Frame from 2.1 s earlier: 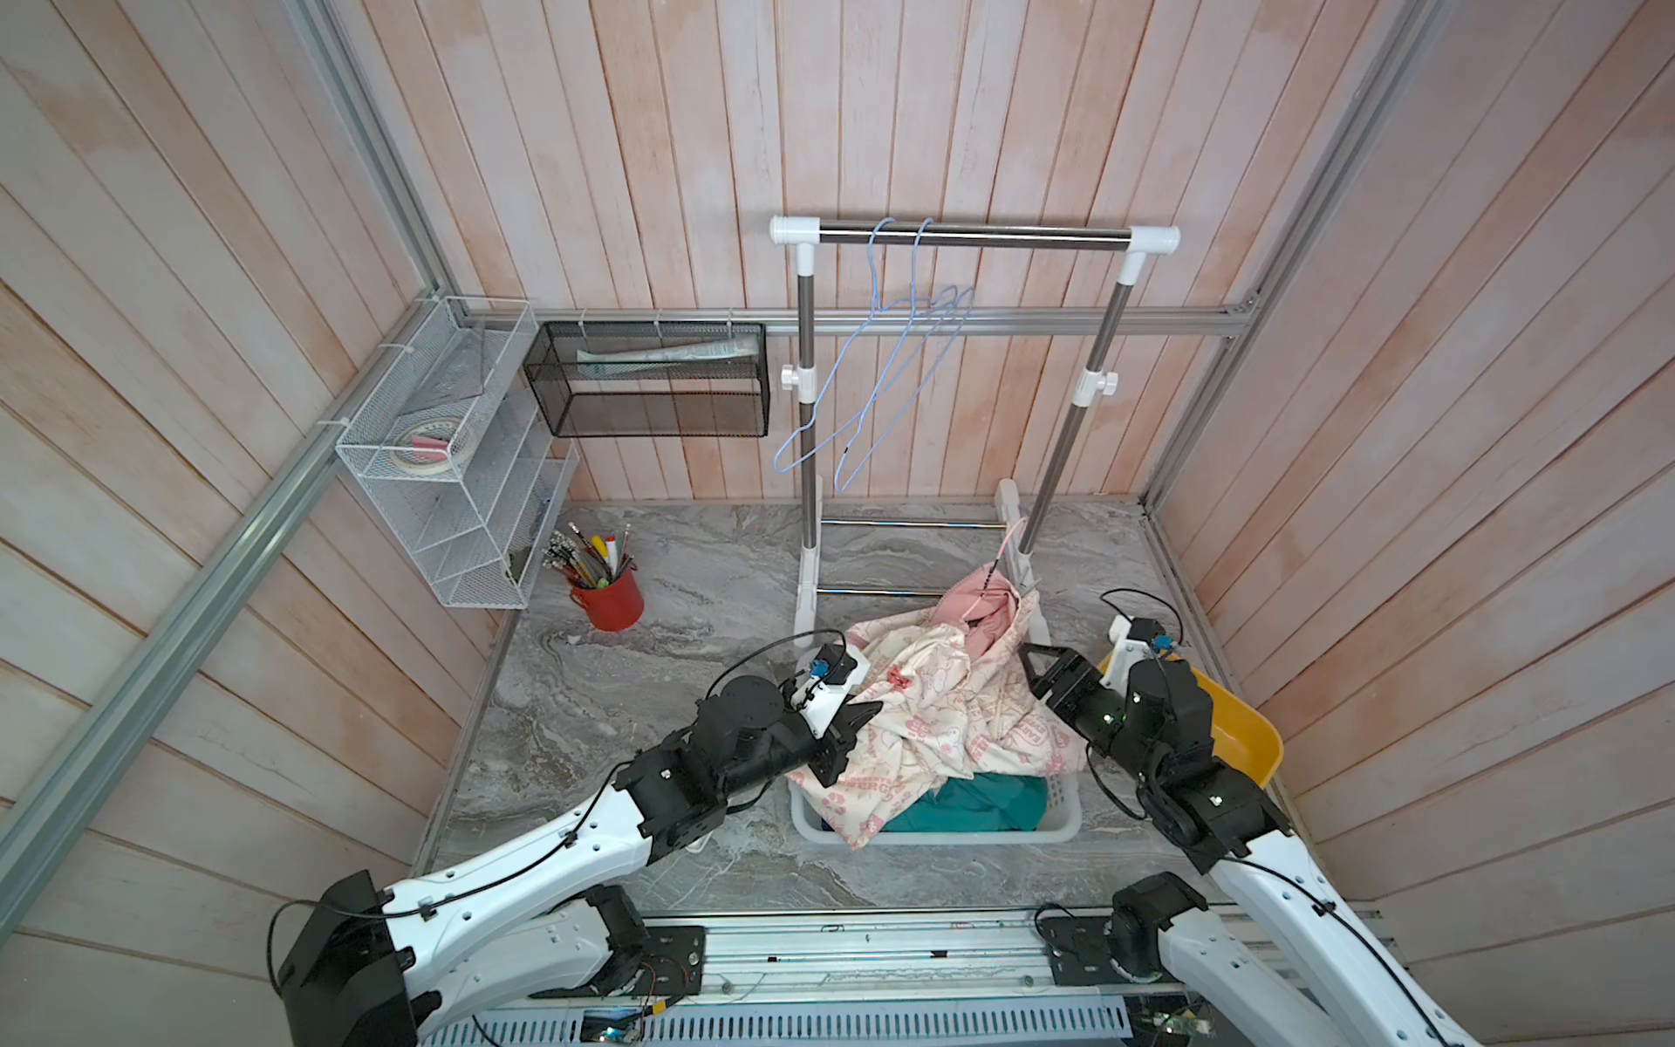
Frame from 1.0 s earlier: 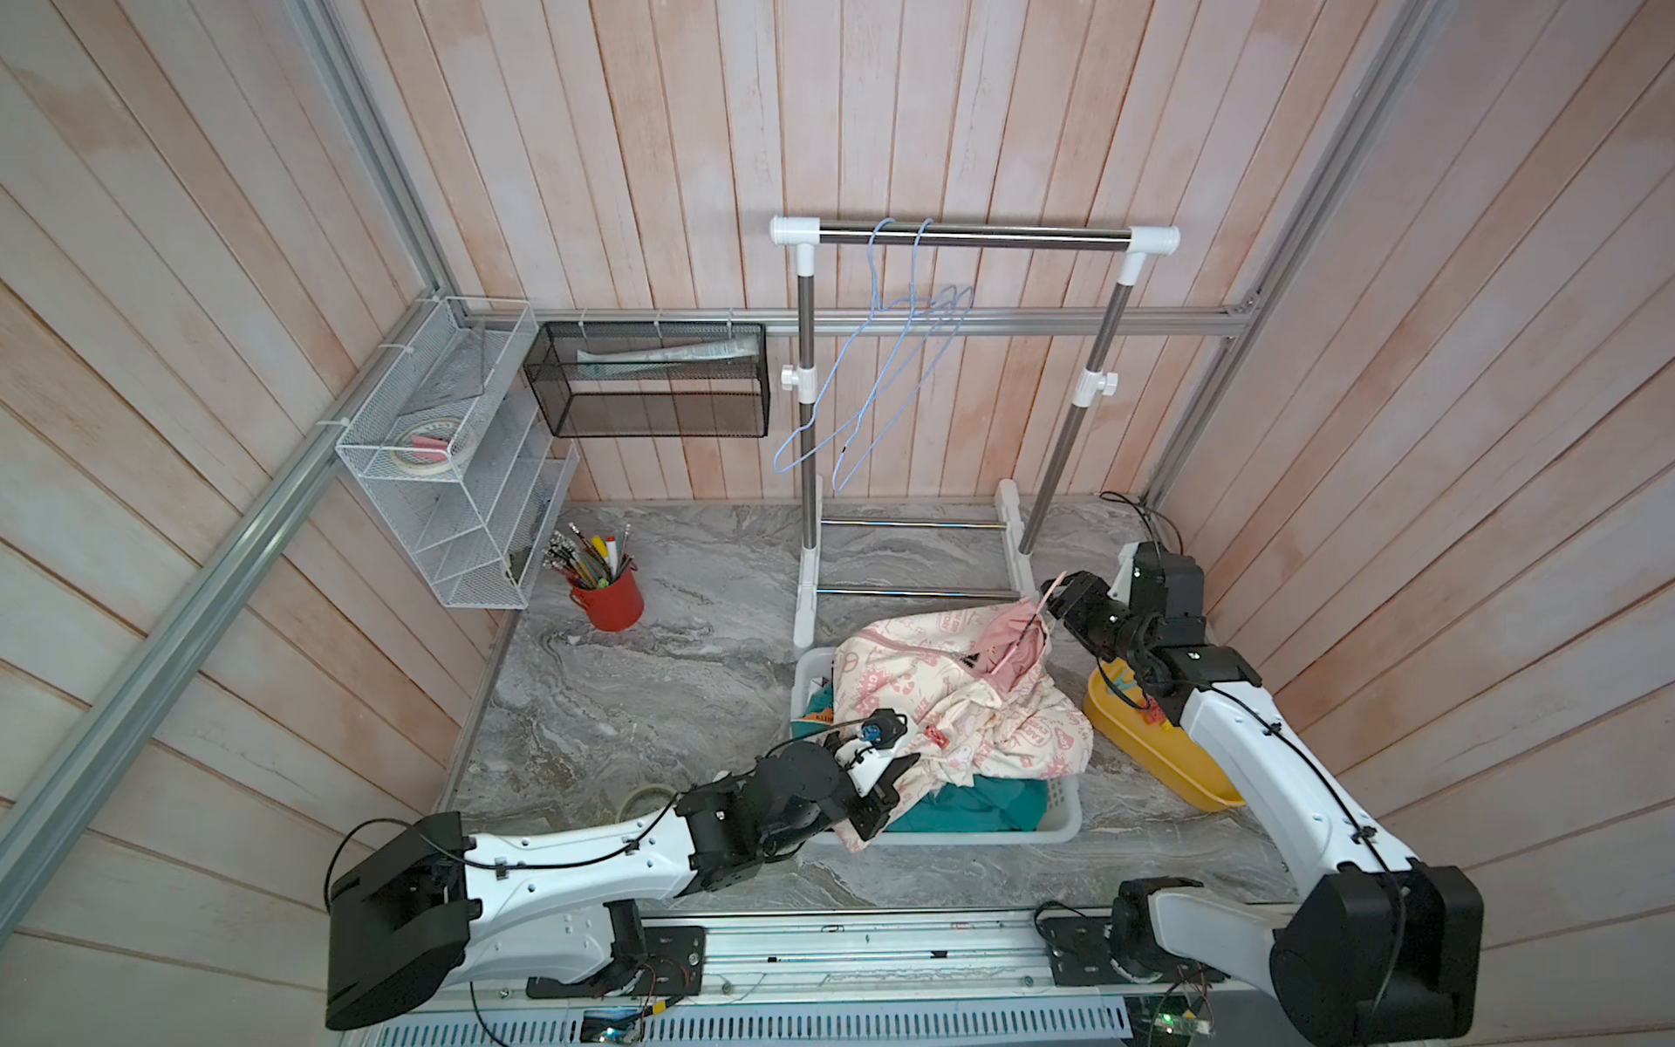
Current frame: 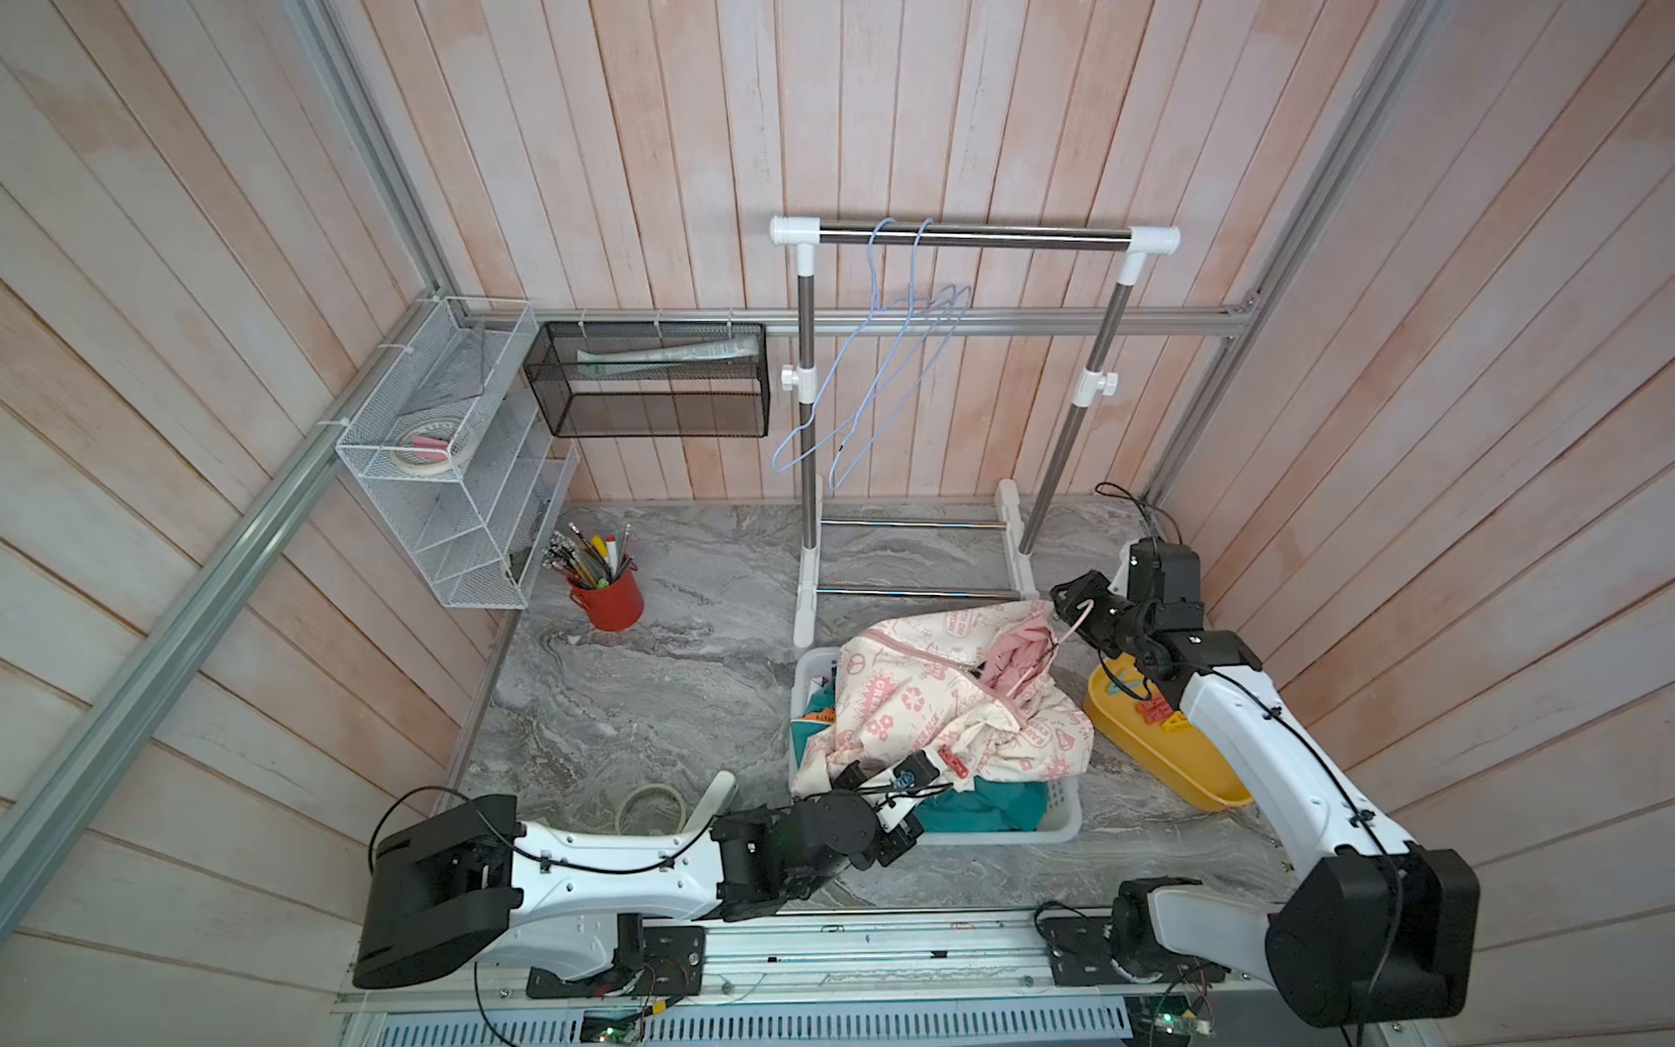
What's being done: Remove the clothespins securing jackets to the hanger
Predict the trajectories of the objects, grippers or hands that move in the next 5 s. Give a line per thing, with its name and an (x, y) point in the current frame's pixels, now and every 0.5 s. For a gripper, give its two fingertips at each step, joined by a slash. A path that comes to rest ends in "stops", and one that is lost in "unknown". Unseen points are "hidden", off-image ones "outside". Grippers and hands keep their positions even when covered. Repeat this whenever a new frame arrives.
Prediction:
robot's right gripper: (1054, 590)/(1067, 603) (1056, 594)/(1065, 603) (1059, 597)/(1065, 602) (1104, 594)/(1105, 595) (1056, 574)/(1076, 589) (1040, 584)/(1066, 603) (1061, 579)/(1092, 606) (1054, 595)/(1076, 621) (1052, 604)/(1068, 623) stops

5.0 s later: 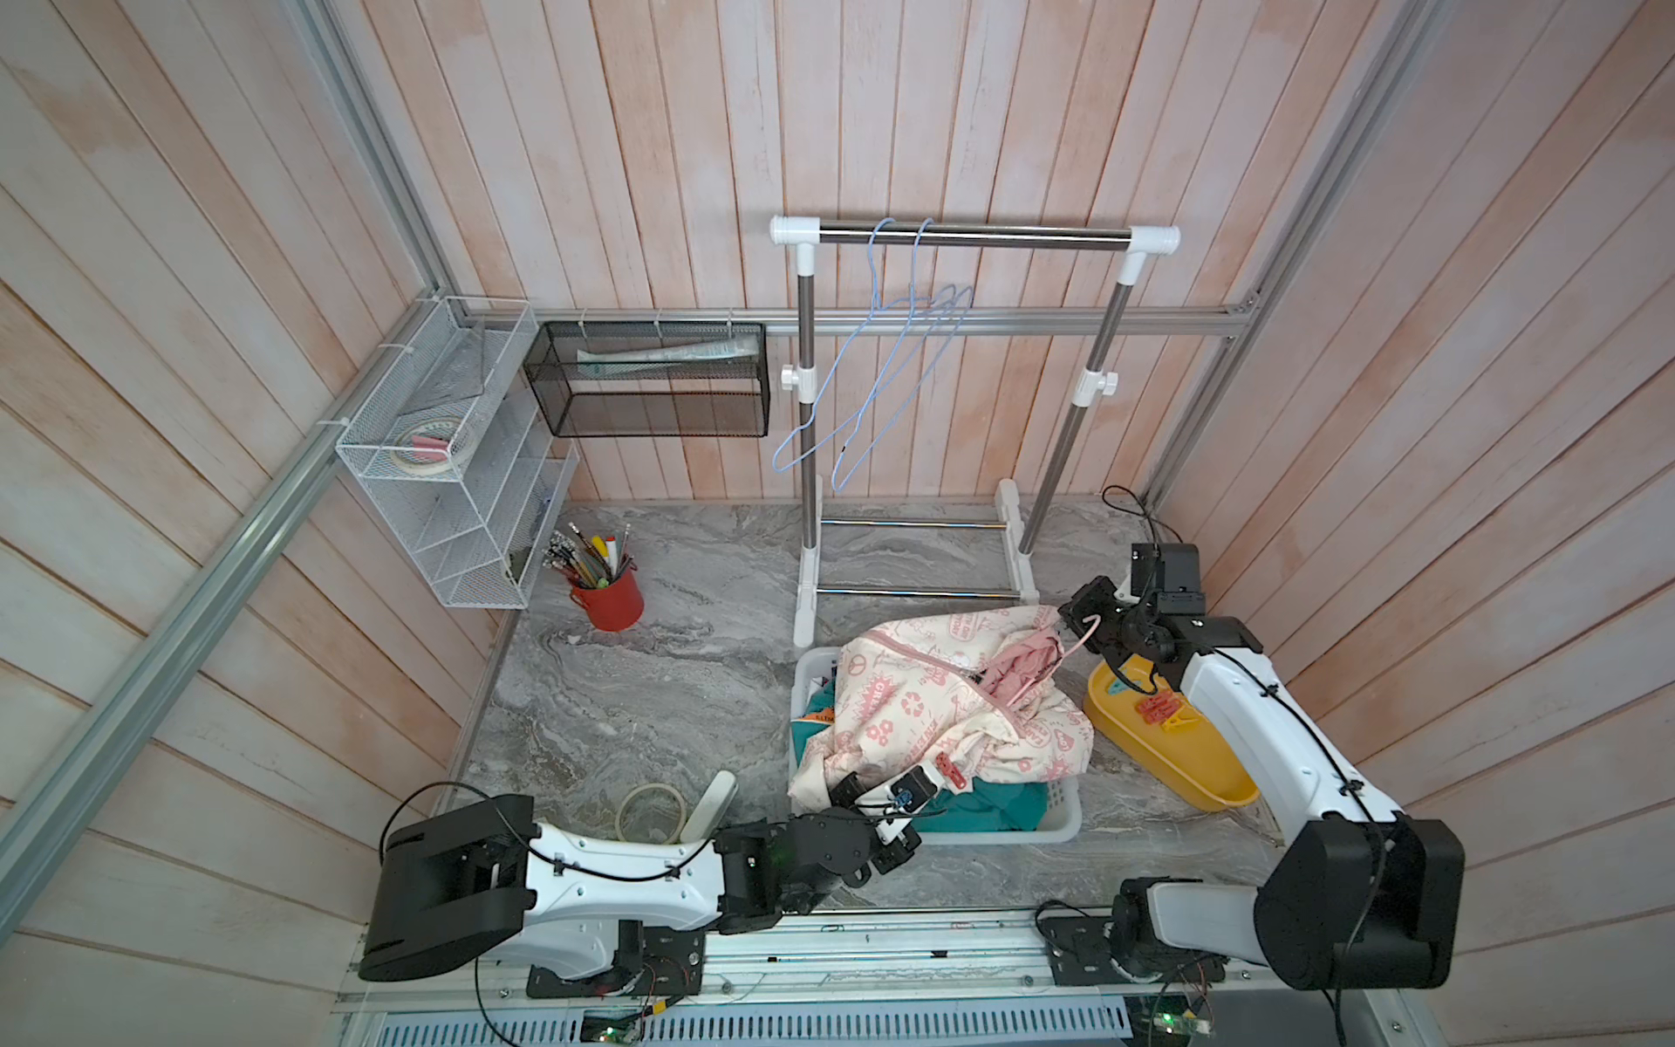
pink wire hanger: (1026, 678) (1018, 673) (1008, 669) (999, 661) (986, 646) (970, 630) stops
red clothespin: (947, 772) (945, 770) (937, 759) (925, 746) (910, 728) (892, 707) stops
grey clothespin: (1065, 628) (1104, 594) (1157, 647) hidden (1152, 733) hidden hidden hidden hidden hidden hidden
robot's left gripper: (923, 777)/(925, 779) (921, 776)/(922, 778) (912, 774)/(914, 776) (905, 768)/(907, 770) (894, 751)/(895, 753) (880, 733)/(881, 734) (881, 735)/(883, 736) (882, 735)/(883, 736) (873, 724)/(894, 744) (863, 695)/(906, 739) (843, 667)/(899, 716)
robot's right gripper: (1063, 609)/(1069, 617) (1104, 579)/(1109, 585) (1174, 652)/(1179, 659) (1178, 688)/(1193, 705) (1120, 612)/(1156, 639) (1000, 617)/(1036, 607) (965, 602)/(995, 591) (964, 592)/(975, 587) stops

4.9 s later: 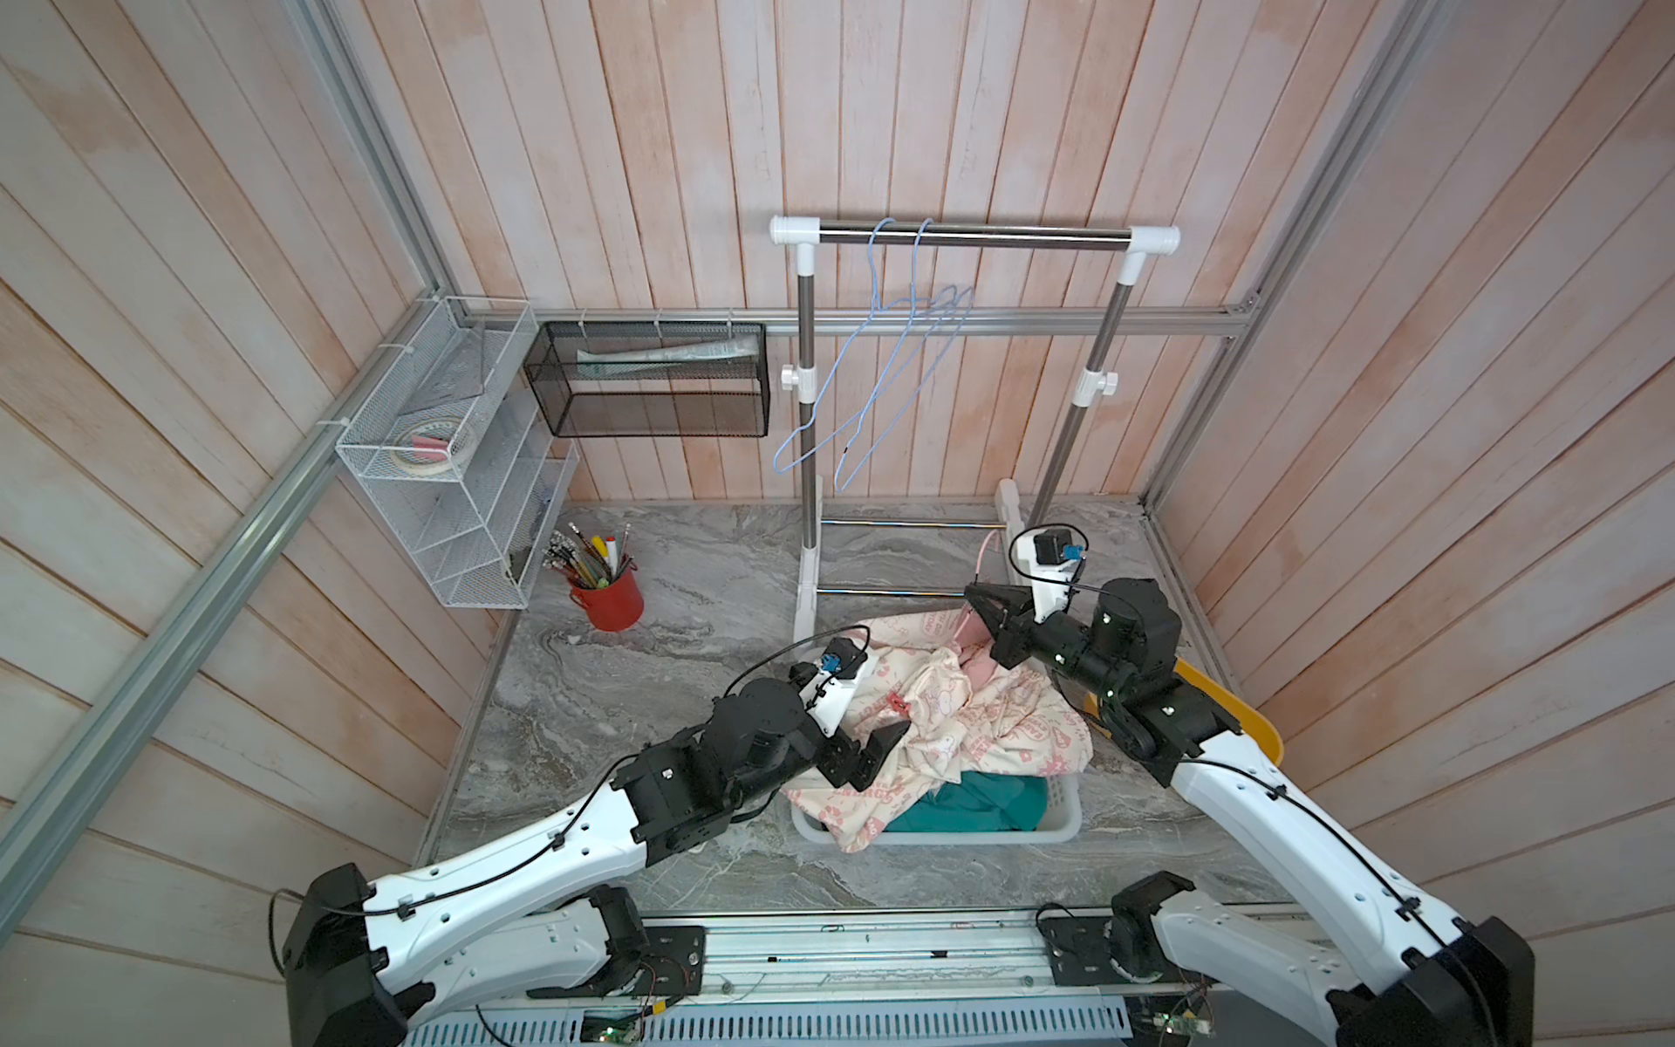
red clothespin: (895, 707) (893, 702) (891, 697) (889, 691) (886, 684) (884, 675) (874, 659) (869, 642) (870, 632) (872, 626) (874, 619)
robot's left gripper: (855, 676)/(907, 725) (830, 661)/(887, 721) (858, 675)/(908, 739) (884, 664)/(921, 705) (882, 666)/(906, 689) (893, 670)/(898, 675) (879, 645)/(884, 649) (852, 607)/(857, 610) (867, 619)/(872, 622) (868, 621)/(872, 624) (853, 607)/(881, 625)
robot's right gripper: (966, 589)/(968, 588) (964, 588)/(965, 587) (963, 585)/(964, 584) (964, 584)/(965, 583) (963, 583)/(965, 583) (964, 582)/(966, 582) (965, 587)/(992, 577) (963, 610)/(1003, 584) (864, 651)/(898, 615) (855, 641)/(872, 621) (864, 634)/(870, 627)

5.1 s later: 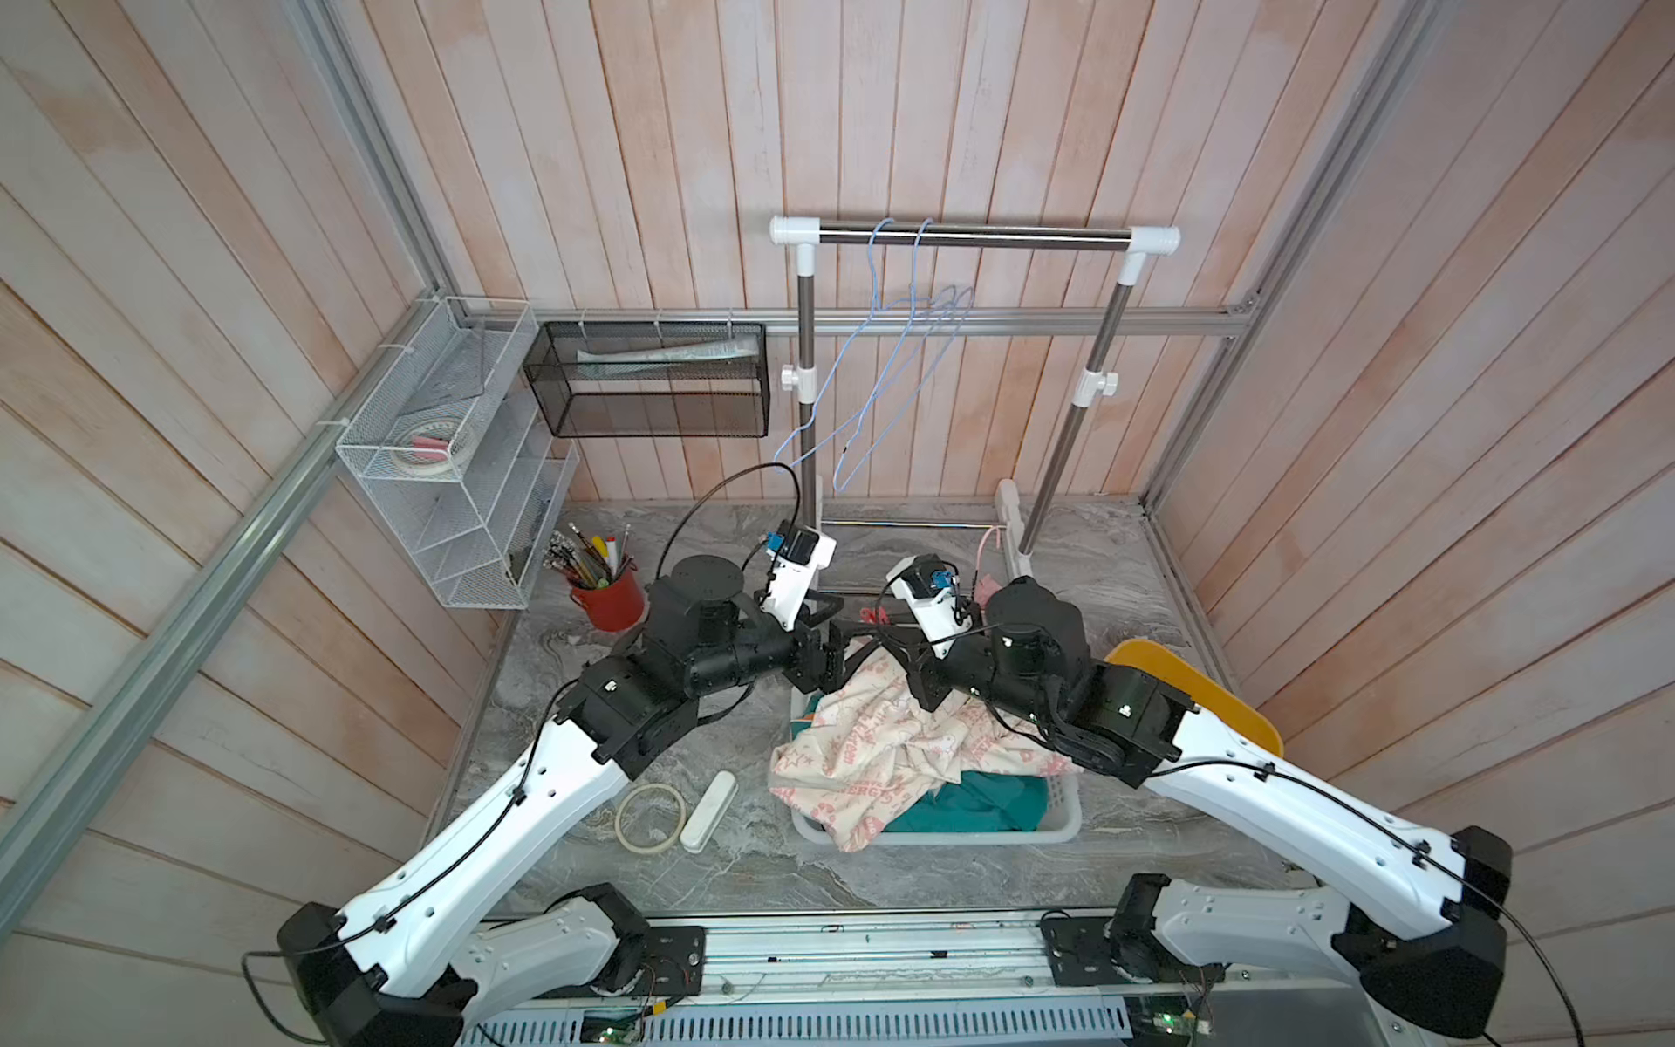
pink wire hanger: (971, 605) (971, 609) (971, 610) (971, 610) (971, 610) (971, 610) (974, 606) (979, 600) (983, 595) (997, 590) (1004, 589)
red clothespin: (874, 618) (1089, 578) (1145, 682) (1151, 709) hidden hidden hidden hidden hidden (1152, 709) (1152, 709)
robot's left gripper: (845, 603)/(885, 631) (814, 636)/(863, 685) (827, 671)/(871, 721) (832, 675)/(874, 721) (827, 697)/(871, 755) (828, 717)/(870, 768) (828, 722)/(867, 769) (837, 736)/(855, 758) (842, 732)/(843, 733) (836, 701)/(837, 702) (800, 694)/(801, 695)
robot's right gripper: (873, 630)/(880, 623) (1065, 567)/(1074, 568) (1165, 661)/(1172, 667) (1157, 684)/(1174, 704) (1056, 600)/(1092, 610) (959, 597)/(992, 584) (961, 591)/(967, 589) (965, 587)/(967, 586) (978, 567)/(980, 566) (1004, 553)/(1006, 553) (1009, 554)/(1011, 554)

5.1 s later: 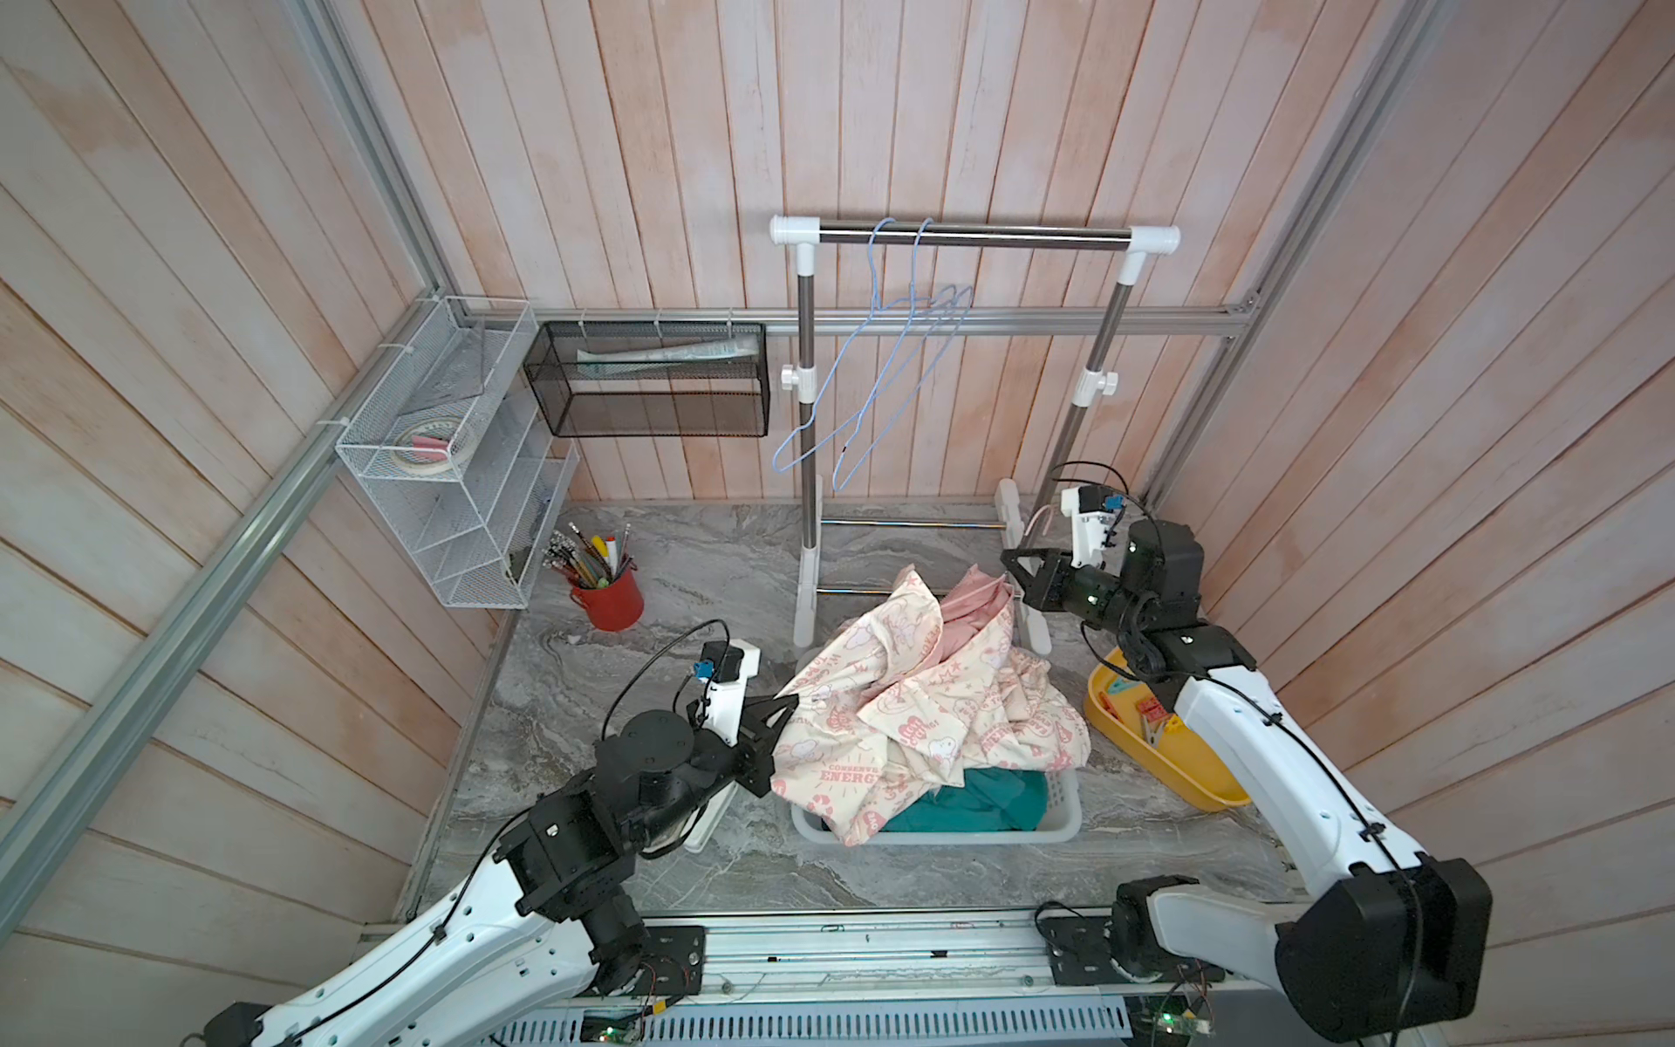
pink wire hanger: (1005, 589) (1044, 598) (1060, 605) (1069, 611) (1078, 618) (1127, 621) (1101, 614) (1026, 600) (1006, 592) (917, 516) (909, 496)
robot's left gripper: (792, 696)/(793, 697) (778, 704)/(779, 705) (833, 678)/(834, 679) (890, 676)/(891, 677) (897, 694)/(898, 695) (891, 695)/(893, 695) (862, 664)/(903, 693) (821, 612)/(862, 645) (853, 607)/(855, 609) (775, 570)/(776, 570) (765, 560)/(765, 560)
robot's right gripper: (1010, 555)/(1011, 555) (1070, 563)/(1073, 564) (1062, 546)/(1064, 547) (1077, 529)/(1080, 529) (1087, 580)/(1090, 581) (1180, 587)/(1183, 588) (1136, 547)/(1139, 548) (1061, 544)/(1064, 544) (1042, 539)/(1044, 539) (1054, 521)/(1092, 519) (1087, 565)/(1099, 573)

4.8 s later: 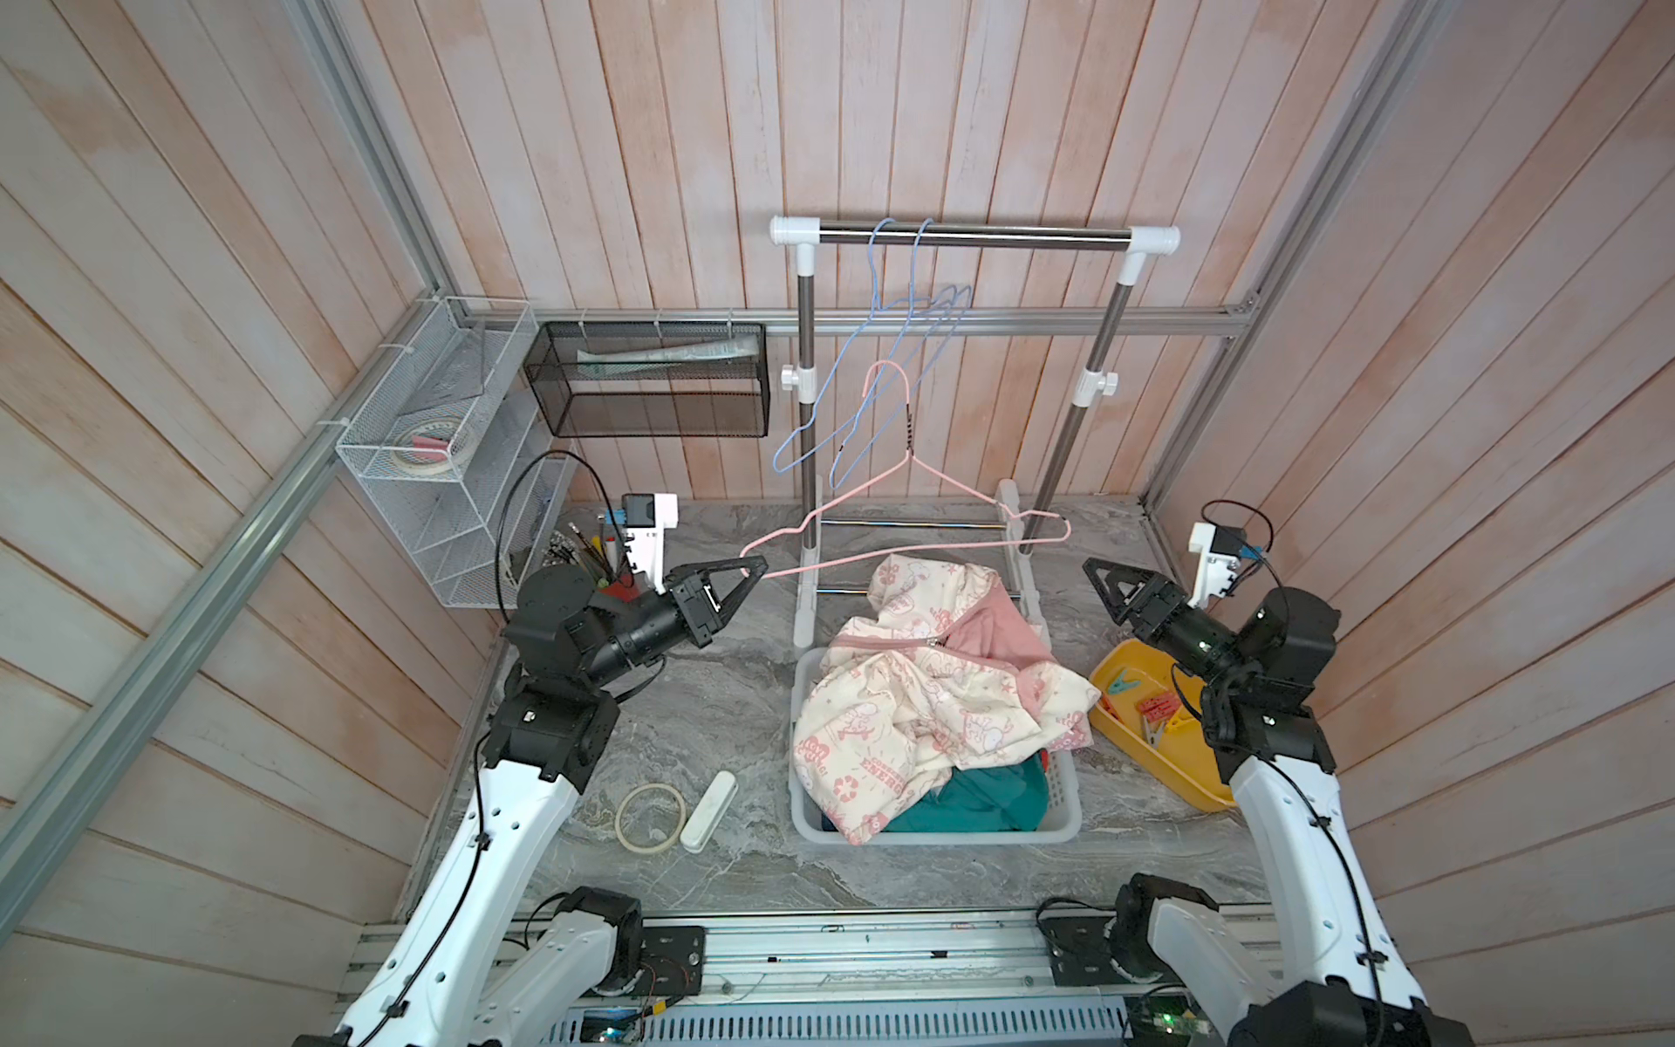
pink wire hanger: (906, 497) (916, 492) (924, 497) (924, 499) (955, 455) (1043, 330) (1194, 264) (1119, 296) (1104, 328) (1110, 372) (1071, 369)
robot's left gripper: (763, 563)/(764, 563) (766, 558)/(767, 559) (770, 564)/(770, 564) (772, 570)/(773, 570) (753, 573)/(774, 575) (729, 581)/(764, 582) (730, 586)/(768, 593) (735, 588)/(773, 592) (737, 589)/(775, 595) (773, 607)/(813, 621) (843, 674)/(889, 703)
robot's right gripper: (1088, 561)/(1108, 574) (1092, 558)/(1093, 561) (1097, 546)/(1096, 549) (1099, 538)/(1099, 539) (1157, 492)/(1157, 492) (1285, 406)/(1286, 405) (1412, 348)/(1415, 349) (1325, 338)/(1328, 339) (1250, 356)/(1253, 357) (1194, 408)/(1228, 418) (1043, 529)/(1091, 544)

